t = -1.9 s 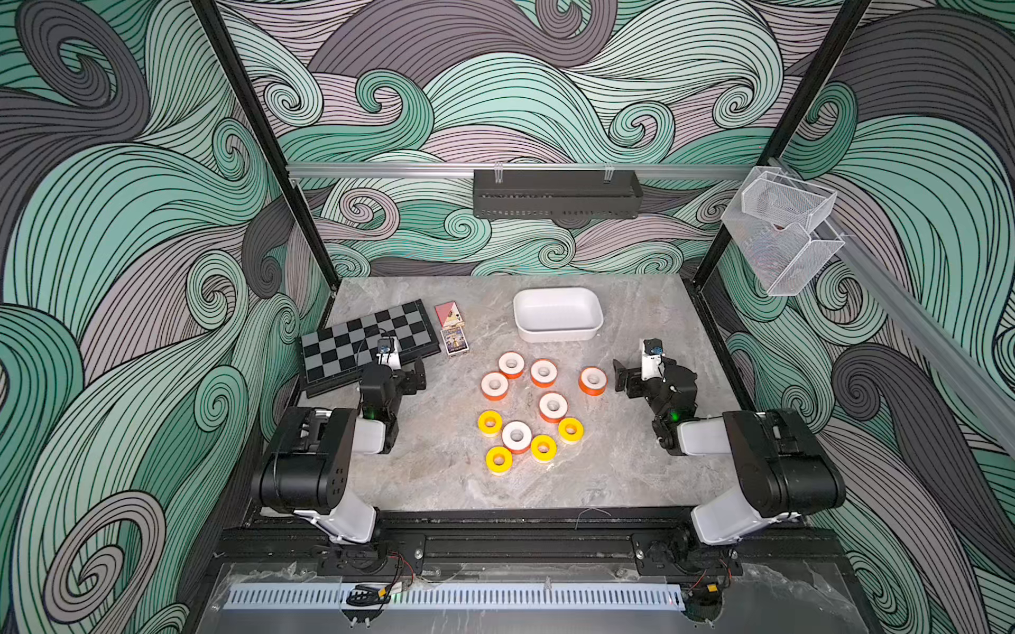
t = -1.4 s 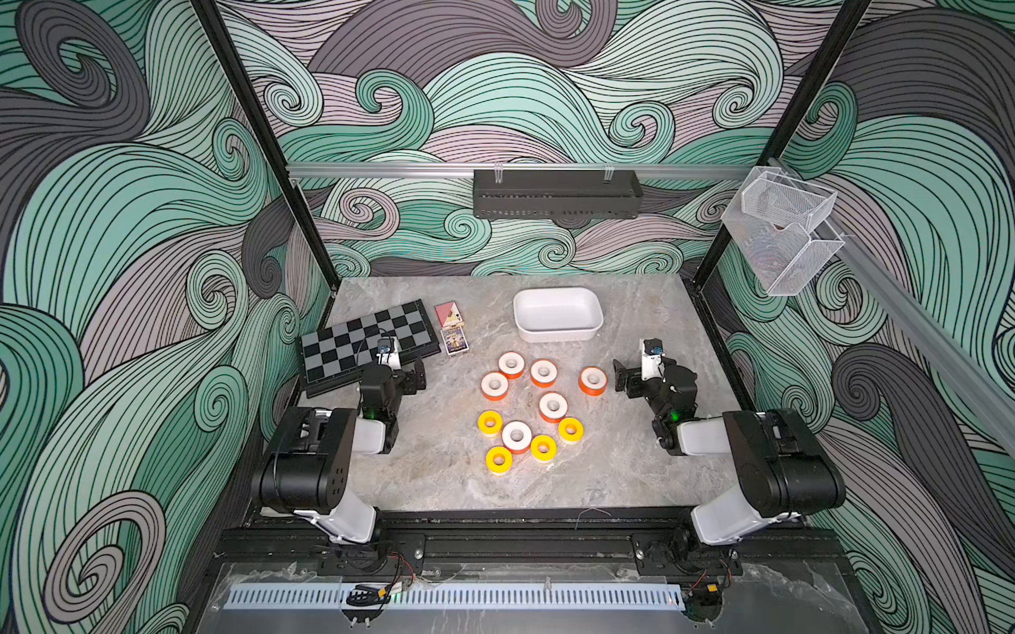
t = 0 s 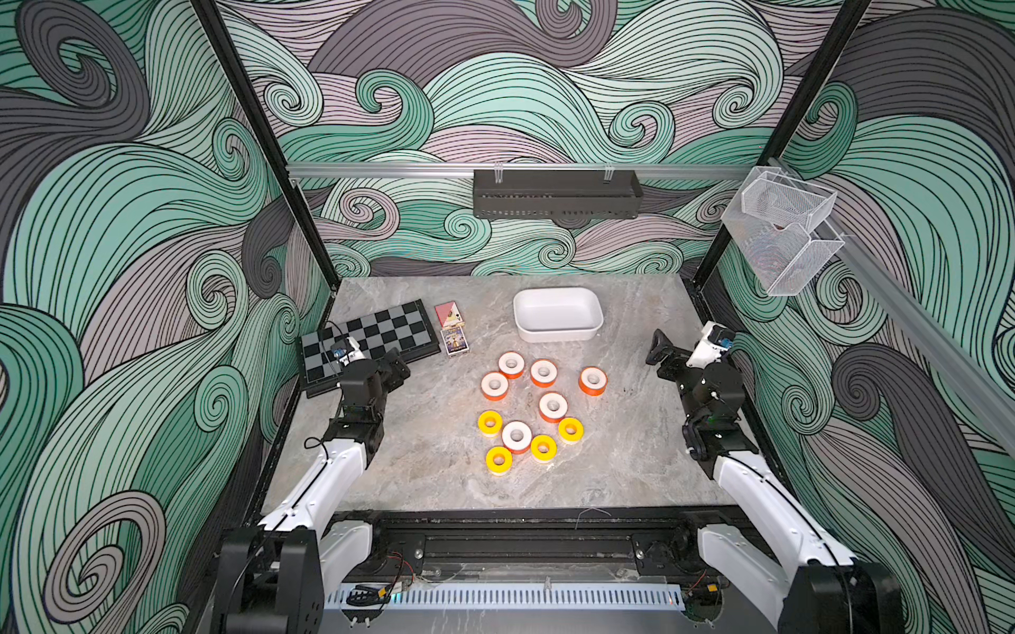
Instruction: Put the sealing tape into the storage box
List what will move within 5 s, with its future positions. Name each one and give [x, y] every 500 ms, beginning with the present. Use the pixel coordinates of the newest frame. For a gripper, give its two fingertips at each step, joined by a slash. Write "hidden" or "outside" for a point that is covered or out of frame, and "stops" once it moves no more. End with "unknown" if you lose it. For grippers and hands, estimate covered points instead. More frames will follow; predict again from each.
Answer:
white storage box: [558, 314] [558, 314] [558, 314] [558, 314] [556, 320] [543, 336] [528, 354] [519, 371] stops
orange and white tape roll: [493, 385] [493, 385] [493, 385] [493, 385] [493, 385] [488, 393] [479, 401] [469, 411] stops
orange and white tape roll: [511, 365] [511, 365] [511, 365] [511, 365] [511, 365] [510, 377] [505, 398] [501, 417] stops
orange and white tape roll: [542, 372] [542, 372] [542, 372] [542, 372] [542, 372] [540, 382] [535, 401] [531, 420] stops
yellow tape roll: [490, 423] [490, 423] [490, 423] [490, 423] [490, 423] [490, 423] [488, 425] [482, 434] stops
robot's left gripper: [366, 368]/[396, 351] [448, 328]/[469, 319] [499, 323]/[518, 320] [508, 316]/[524, 315] [514, 322]/[517, 322] [496, 336]/[499, 336] [477, 364]/[480, 364] [468, 380]/[471, 380] [462, 385]/[471, 385] [444, 379]/[466, 378] [412, 399]/[437, 395]
robot's right gripper: [657, 331]/[696, 343] [618, 375]/[649, 383] [610, 411]/[639, 415] [607, 416]/[637, 420] [607, 416]/[636, 420] [607, 417]/[636, 420] [606, 418]/[635, 421] [603, 420]/[633, 424] [595, 397]/[626, 400] [597, 376]/[622, 380] [596, 371]/[615, 374]

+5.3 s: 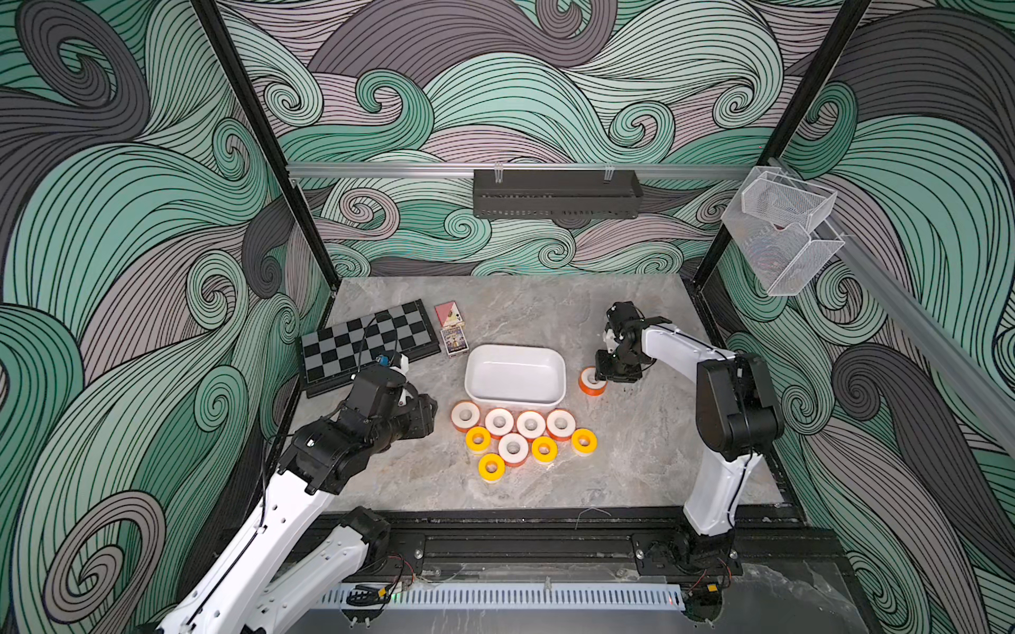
orange and white tape roll: [592, 380] [592, 382] [593, 382] [579, 371] [527, 368] [528, 377] stops
robot's left gripper: [410, 408]/[436, 405] [410, 409]/[435, 406] [410, 409]/[435, 406] [410, 409]/[435, 406] [409, 409]/[435, 406] [409, 409]/[434, 407] [410, 409]/[435, 407] [409, 409]/[436, 407] [412, 411]/[438, 408] [427, 424]/[450, 420] [439, 417]/[461, 414]
robot's right gripper: [596, 378]/[614, 380] [594, 382]/[607, 383] [596, 383]/[606, 383] [586, 363]/[597, 362] [527, 368]/[537, 364] [532, 375]/[542, 371] [539, 376]/[549, 372] [538, 379]/[551, 374] [541, 366]/[556, 361] [576, 391]/[593, 385] [593, 427]/[609, 422]

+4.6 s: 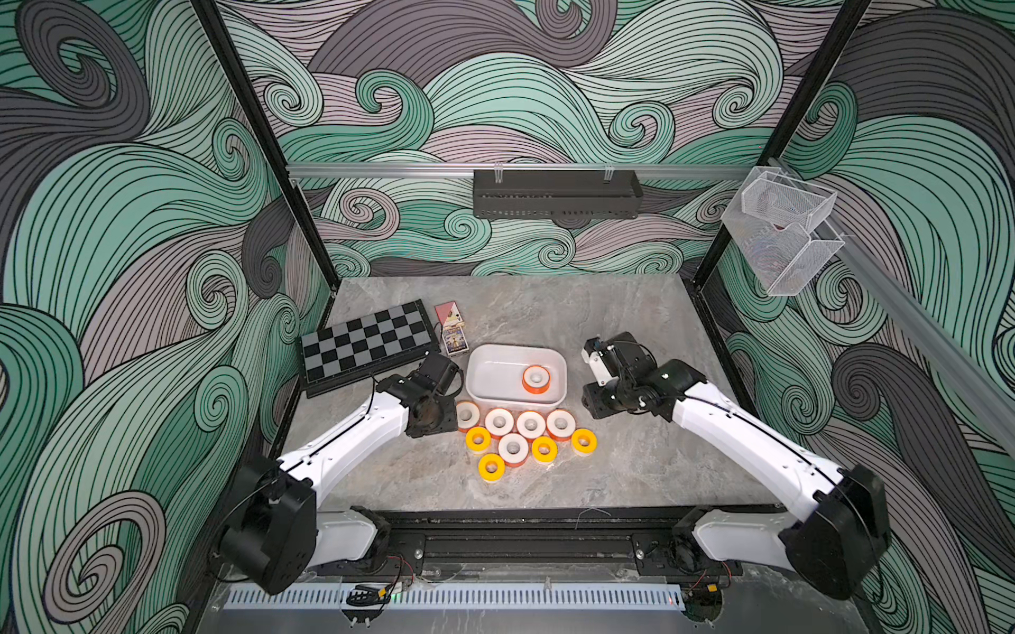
orange and white tape roll: [465, 415] [465, 415] [463, 416] [458, 411] [472, 387] [494, 366] stops
robot's left gripper: [429, 426]/[452, 421] [441, 417]/[462, 414] [449, 419]/[458, 417] [444, 413]/[453, 412] [453, 368]/[463, 366] [481, 367]/[490, 366] [483, 368]/[492, 368] [482, 370]/[491, 369] [479, 368]/[493, 368] [477, 339]/[495, 337] [425, 376]/[448, 375]
robot's right gripper: [583, 402]/[600, 397] [594, 430]/[610, 425] [593, 430]/[609, 425] [592, 430]/[608, 425] [593, 430]/[608, 425] [593, 430]/[609, 425] [593, 430]/[609, 425] [592, 431]/[608, 425] [592, 431]/[608, 425] [591, 432]/[608, 427] [574, 421]/[591, 415]

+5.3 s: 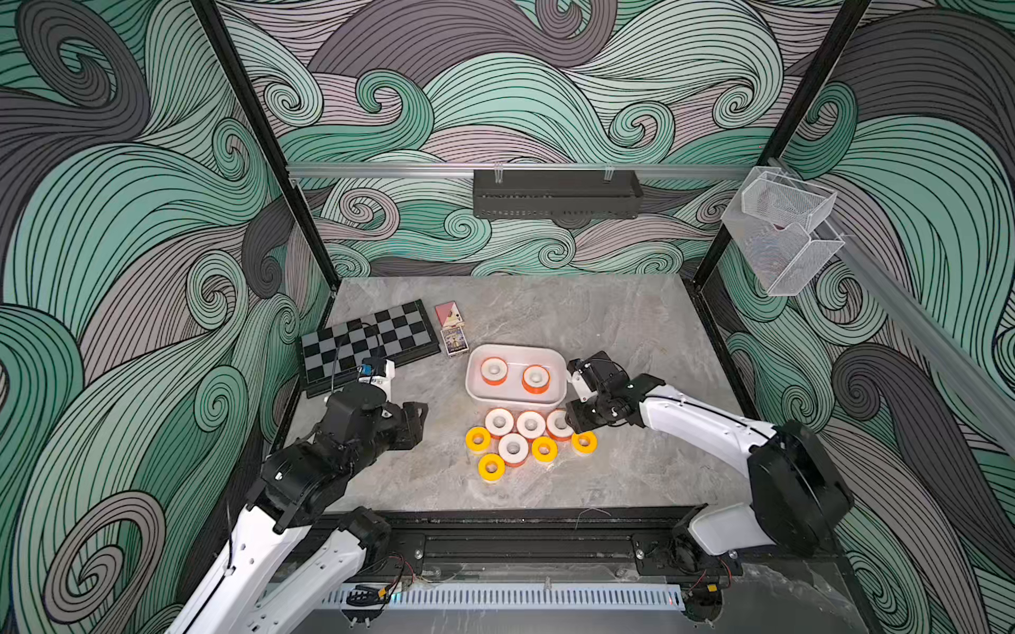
orange and white tape roll: [560, 425] [560, 425] [562, 426] [568, 426] [562, 409] [536, 378] [513, 384] stops
robot's right gripper: [567, 421]/[584, 415] [563, 423]/[579, 418] [564, 425]/[576, 421] [570, 425]/[580, 421] [573, 414]/[583, 411] [535, 371]/[544, 368] [513, 382]/[522, 377] [514, 389]/[523, 384] [514, 390]/[524, 384] [513, 386]/[525, 379] [531, 380]/[545, 373]

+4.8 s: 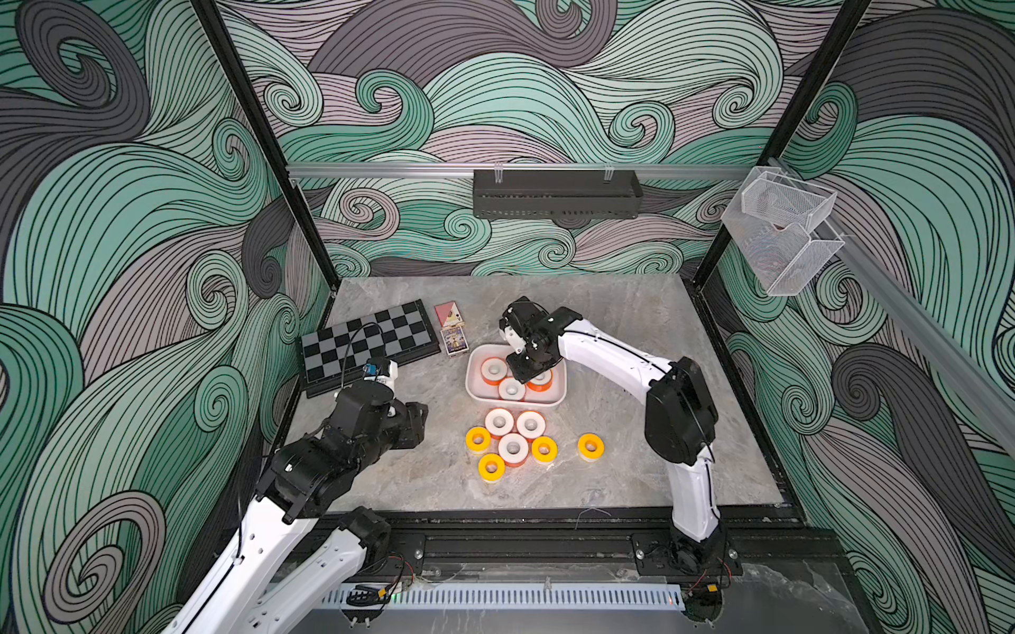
orange and white tape roll: [500, 423] [500, 423] [500, 423] [500, 423] [497, 424] [488, 426] [485, 414] [498, 376] [495, 369] [488, 379] [486, 381]
robot's left gripper: [402, 411]/[428, 409] [438, 429]/[460, 425] [455, 427]/[476, 424] [473, 418]/[492, 417] [479, 421]/[495, 422] [475, 425]/[485, 425] [466, 420]/[477, 420] [486, 362]/[497, 363] [480, 362]/[490, 364] [476, 374]/[485, 377] [474, 375]/[486, 379]
robot's right gripper: [516, 376]/[529, 369] [565, 416]/[580, 408] [575, 435]/[591, 429] stops

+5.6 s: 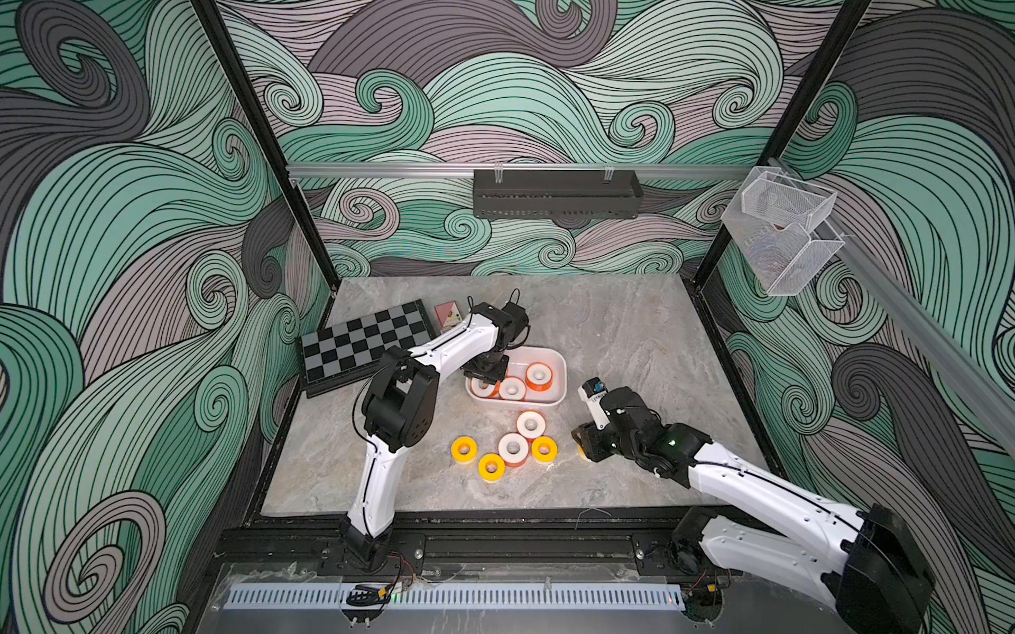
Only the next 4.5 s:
robot's left gripper: [472, 377]/[485, 381] [480, 369]/[492, 373] [489, 368]/[501, 371] [487, 375]/[498, 378] [490, 374]/[501, 377] [497, 359]/[512, 362] [496, 367]/[510, 369] [501, 374]/[513, 375] [507, 373]/[517, 375] [518, 373]/[527, 375]

